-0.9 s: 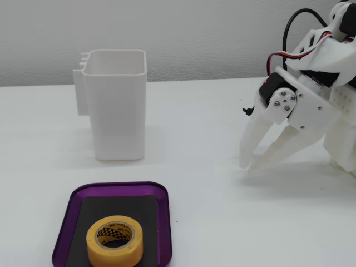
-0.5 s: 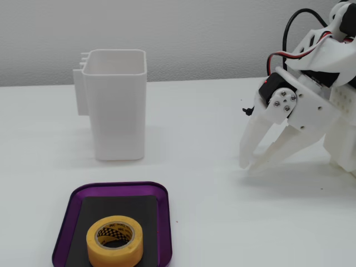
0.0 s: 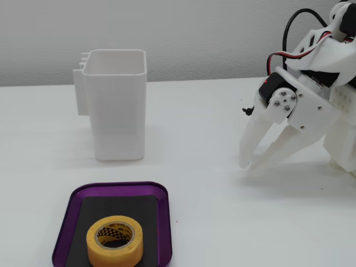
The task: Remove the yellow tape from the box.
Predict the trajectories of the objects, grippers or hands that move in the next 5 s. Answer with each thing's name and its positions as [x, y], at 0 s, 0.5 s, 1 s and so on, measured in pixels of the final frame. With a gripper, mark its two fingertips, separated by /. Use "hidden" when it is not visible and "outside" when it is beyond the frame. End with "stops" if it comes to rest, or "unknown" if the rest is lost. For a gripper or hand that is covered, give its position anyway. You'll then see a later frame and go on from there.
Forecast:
yellow tape roll: [115, 243] [115, 243] [115, 243] [115, 243] [115, 243] [115, 243] [115, 243] [115, 242] [115, 241] [113, 212] [150, 95]
white robot gripper: [244, 167]/[250, 172] [232, 154]/[238, 159] [218, 130]/[237, 135] [186, 156]/[214, 155] [141, 216]/[175, 205] [115, 230]/[152, 218] [105, 219]/[141, 210] [108, 224]/[144, 214] [117, 237]/[152, 226] [125, 208]/[145, 208] [164, 94]/[177, 107]

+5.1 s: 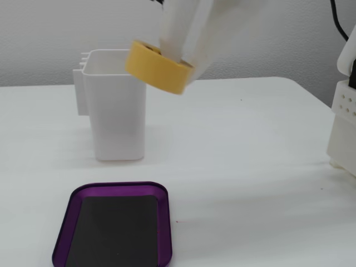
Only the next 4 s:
yellow tape roll: [159, 67] [219, 179] [224, 194] [224, 200] [221, 197] stops
white robot gripper: [173, 67]/[186, 83] [228, 179]/[244, 179] [225, 191]/[248, 187] [218, 190]/[248, 187] [214, 118]/[243, 134] [225, 140]/[254, 156] [226, 168]/[255, 183] [232, 167]/[246, 177] [237, 165]/[243, 172]

